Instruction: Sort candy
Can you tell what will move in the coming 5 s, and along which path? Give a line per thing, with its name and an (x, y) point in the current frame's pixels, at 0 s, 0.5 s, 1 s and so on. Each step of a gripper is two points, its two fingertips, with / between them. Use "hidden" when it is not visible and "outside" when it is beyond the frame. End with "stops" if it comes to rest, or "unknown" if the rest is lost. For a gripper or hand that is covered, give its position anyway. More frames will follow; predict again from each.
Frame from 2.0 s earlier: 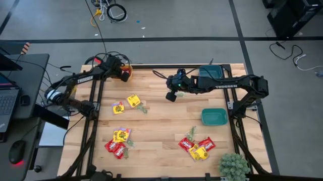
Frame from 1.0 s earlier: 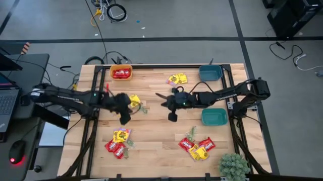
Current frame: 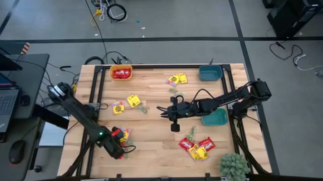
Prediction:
red candy packet: (120, 151) hidden hidden hidden hidden hidden (130, 137) (131, 138) (132, 139) (133, 139) (140, 132)
green wrapped candy: (126, 153) (126, 153) (126, 154) (126, 154) (126, 154) hidden (132, 147) (133, 148) stops
robot's left gripper: (115, 146)/(116, 147) (116, 146)/(118, 150) (119, 146)/(119, 146) (123, 144)/(123, 144) (122, 142)/(124, 147) (127, 142)/(127, 143) (130, 125)/(130, 126) (134, 131)/(134, 132) (131, 128)/(132, 133) (134, 134)/(134, 136) (140, 126)/(140, 126)

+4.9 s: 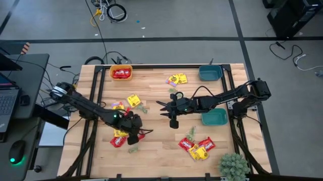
red candy packet: (138, 136) (147, 115) (149, 106) (155, 109) (155, 109) (148, 98) (140, 87) (134, 78) (128, 73) (124, 70) (123, 72)
robot's left gripper: (139, 130)/(139, 130) (146, 110)/(146, 110) (151, 102)/(151, 102) (146, 91)/(146, 91) (137, 90)/(137, 90) (134, 88)/(134, 88) (132, 84)/(132, 84) (122, 76)/(122, 76) (115, 78)/(115, 78) stops
robot's right gripper: (160, 114)/(161, 111) (157, 116)/(157, 110) (156, 107)/(157, 101) (156, 100)/(156, 94) (157, 112)/(157, 106) (156, 117)/(156, 112) (149, 102)/(149, 102) (132, 76)/(132, 76) (124, 71)/(124, 71) (126, 68)/(126, 68) (126, 69)/(126, 68)

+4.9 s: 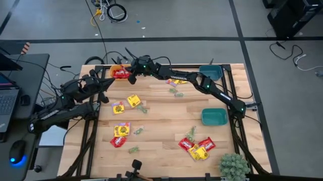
robot's left gripper: (115, 79)/(115, 79) (115, 79)/(115, 79) (118, 81)/(118, 81) (126, 82)/(126, 82) (127, 84)/(127, 84) (134, 95)/(134, 95) (132, 112)/(132, 112) (121, 131)/(122, 135) (118, 143)/(120, 148) (118, 145)/(119, 149) (120, 140)/(120, 140)
robot's right gripper: (126, 68)/(126, 68) (124, 69)/(126, 66) (125, 70)/(126, 68) (131, 81)/(131, 81) (140, 88)/(140, 88) (160, 93)/(160, 93) (162, 95)/(162, 95) stops

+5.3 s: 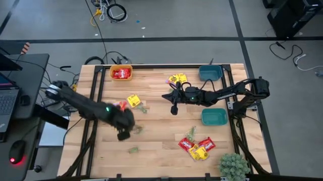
robot's left gripper: (125, 125)/(125, 125) (125, 85)/(125, 85) (116, 70)/(116, 70) (118, 74)/(119, 74) (116, 73)/(118, 77) (119, 69)/(119, 70) (118, 73)/(118, 73) (121, 74)/(121, 74) (124, 68)/(124, 68) (126, 70)/(126, 70) (129, 68)/(129, 68)

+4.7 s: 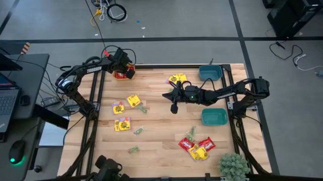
red candy packet: (186, 144) (186, 144) (186, 144) (186, 144) (182, 138) (177, 130) (173, 123) (170, 122) (164, 115) (160, 112) (157, 111)
green wrapped candy: (190, 137) (190, 137) hidden hidden hidden hidden (188, 126) stops
robot's left gripper: (127, 69)/(127, 69) (136, 66)/(136, 66) (156, 78)/(156, 78) (156, 96)/(156, 96) (156, 96)/(156, 97) (156, 95)/(156, 95) (154, 96)/(154, 97) (154, 98)/(154, 98) (153, 103)/(153, 104) (153, 102)/(153, 107) (154, 104)/(153, 110)
robot's right gripper: (163, 95)/(163, 95) (166, 99)/(166, 99) (179, 129)/(179, 125) (184, 143)/(184, 139) (181, 138)/(181, 137) (170, 113)/(170, 112) (177, 123)/(178, 117) (175, 123)/(176, 121) (167, 113)/(167, 113) (164, 110)/(164, 110) (162, 111)/(162, 111)

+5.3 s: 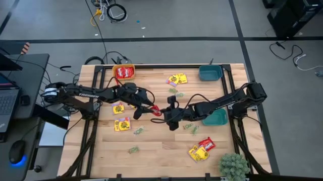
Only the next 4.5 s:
red candy packet: (156, 111) (155, 103) (143, 84) (129, 70) (126, 71) (126, 71) hidden hidden (126, 71) (126, 71)
robot's left gripper: (154, 105)/(153, 111) (154, 103)/(154, 103) (141, 79)/(141, 79) (127, 70)/(127, 70) (125, 71)/(125, 71) (124, 69)/(127, 70) (132, 71)/(134, 72) (148, 83)/(148, 83) (149, 86)/(149, 87) (148, 87)/(148, 88)
robot's right gripper: (161, 111)/(161, 111) (161, 107)/(161, 107) (165, 98)/(166, 94) (166, 98)/(167, 94) (165, 99)/(166, 95) (165, 99)/(166, 95) (171, 107)/(172, 105) (190, 133)/(190, 130) (203, 144)/(204, 139) (206, 142)/(206, 142)

